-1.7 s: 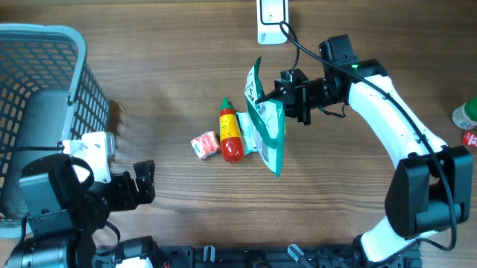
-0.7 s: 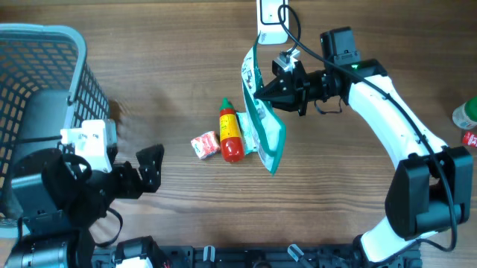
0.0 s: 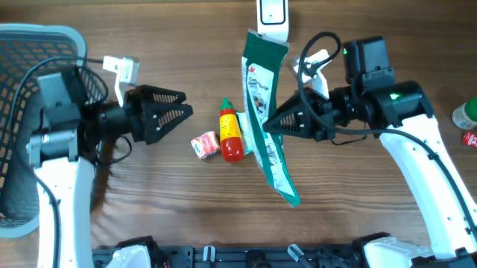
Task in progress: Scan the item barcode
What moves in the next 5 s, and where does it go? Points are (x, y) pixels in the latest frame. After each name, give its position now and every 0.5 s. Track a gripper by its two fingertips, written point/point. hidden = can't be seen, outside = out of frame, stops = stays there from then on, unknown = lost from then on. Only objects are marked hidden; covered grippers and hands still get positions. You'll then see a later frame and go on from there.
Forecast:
green 3M gloves package: (266, 115) (236, 118) (205, 121) (197, 106) (190, 101) (215, 102) (250, 105) (264, 82) (254, 29) (246, 2) (319, 18)
robot's left gripper: (185, 96)/(191, 110) (194, 93)/(194, 115) (194, 98)/(194, 114) (180, 99)/(180, 100) (176, 96)/(176, 96) (174, 96)/(177, 98) (139, 154)/(172, 147) (117, 186)/(156, 171) stops
robot's right gripper: (263, 126)/(263, 125) (229, 143)/(228, 142) (209, 135)/(209, 134) (214, 130)/(212, 112) (193, 135)/(196, 117) (201, 123)/(202, 123) (255, 140)/(256, 139) (276, 95)/(276, 94) (250, 27)/(251, 26) (250, 7)/(250, 7) outside

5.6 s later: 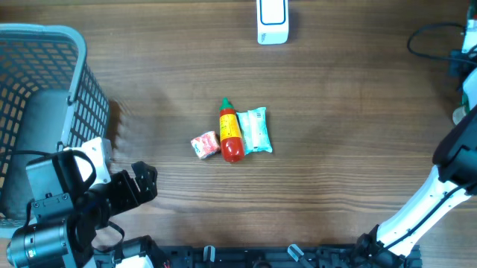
green 3M gloves package: (474, 52) (476, 104) (476, 110) stops
teal wipes packet: (254, 131) (254, 131) (254, 131) (254, 131) (260, 134) (298, 120) (288, 111) (305, 149) (332, 199) (343, 219) (343, 219)
green-lidded jar: (467, 114) hidden (476, 150) stops
robot's right gripper: (474, 56)/(474, 56) outside (299, 45)/(331, 52) (252, 139)/(271, 143) (260, 153)/(260, 153) (304, 140)/(305, 140) (300, 130)/(300, 130) (296, 160)/(296, 159) (291, 124)/(291, 124) (300, 140)/(337, 143) (318, 192)/(352, 214)

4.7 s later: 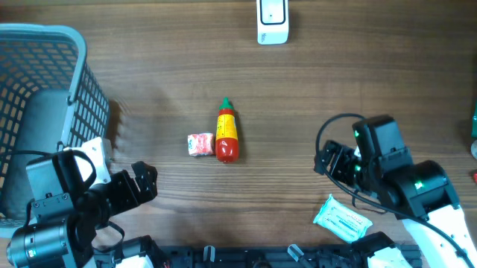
teal wipes packet: (343, 219) (343, 219) (333, 206) (301, 155) (300, 152) (279, 143) (252, 129) (251, 116) (252, 109) (255, 113) (264, 94)
robot's right gripper: (317, 157)/(353, 174) (316, 204)/(350, 225) (311, 203)/(311, 203) (274, 136)/(300, 144) (300, 145)/(319, 162) (279, 131)/(281, 131) (255, 124)/(254, 122) (253, 111)/(254, 112) (256, 116)/(256, 118) (258, 118)/(258, 120) (269, 94)/(269, 96)

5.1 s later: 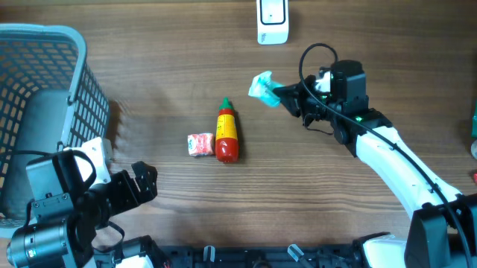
teal wipes packet: (266, 89) (278, 55) (290, 22) (282, 14) (400, 48) (440, 76) (452, 100) (464, 124) stops
red sauce bottle with yellow label and green cap: (227, 132) (227, 132) (227, 132) (227, 132) (227, 132) (227, 132) (227, 132) (227, 132) (228, 132) (237, 107) (244, 103)
robot's right gripper: (278, 90)/(278, 91) (308, 80)/(308, 81) (308, 30)/(308, 31) (286, 17)/(287, 18) (416, 39)/(417, 41) (467, 89)/outside (331, 47)/(361, 68) (219, 137)/(249, 143) (218, 149)/(237, 155) (233, 127)/(240, 133) (244, 132)/(257, 134)

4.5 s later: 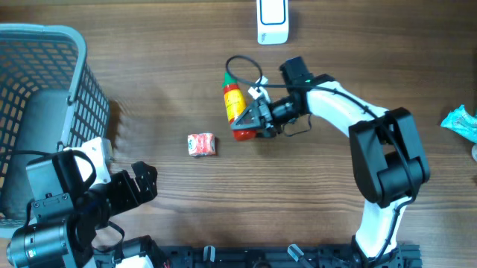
red sauce bottle with yellow label and green cap: (237, 107) (244, 103) (252, 100) (259, 96) (245, 107) (232, 118) (252, 77) (268, 22) (264, 10) (271, 13) (382, 34)
robot's right gripper: (233, 127)/(240, 133) (244, 132)/(257, 134) (281, 115)/(301, 99) (274, 93)/(278, 63) (262, 106)/(257, 87) (243, 136)/(240, 106) (251, 95)/(245, 75) (258, 46)/(258, 49) (254, 30)/(256, 37) (261, 36)/(264, 39) (361, 29)/(364, 39)

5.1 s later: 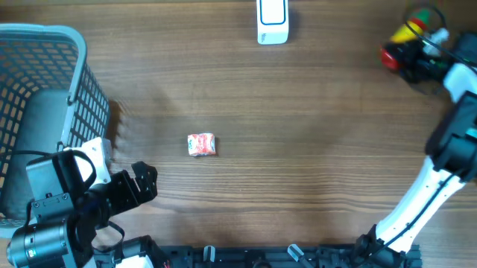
red sauce bottle with yellow label and green cap: (405, 38) hidden hidden hidden hidden (470, 83) stops
small red and white packet: (201, 144) (201, 144) (201, 144) (201, 144) (201, 144) (199, 147) (195, 149) (194, 149) (194, 149) (192, 150) (210, 141)
robot's right gripper: (387, 48)/(393, 61) (460, 71)/outside (337, 43)/(362, 65) (233, 99)/(258, 108) (225, 102)/(250, 110) (198, 122)/(218, 124) (202, 145)/(209, 146) (212, 145)/(230, 160) (201, 143)/(215, 157) (199, 150)/(208, 160) (213, 155)/(213, 155)

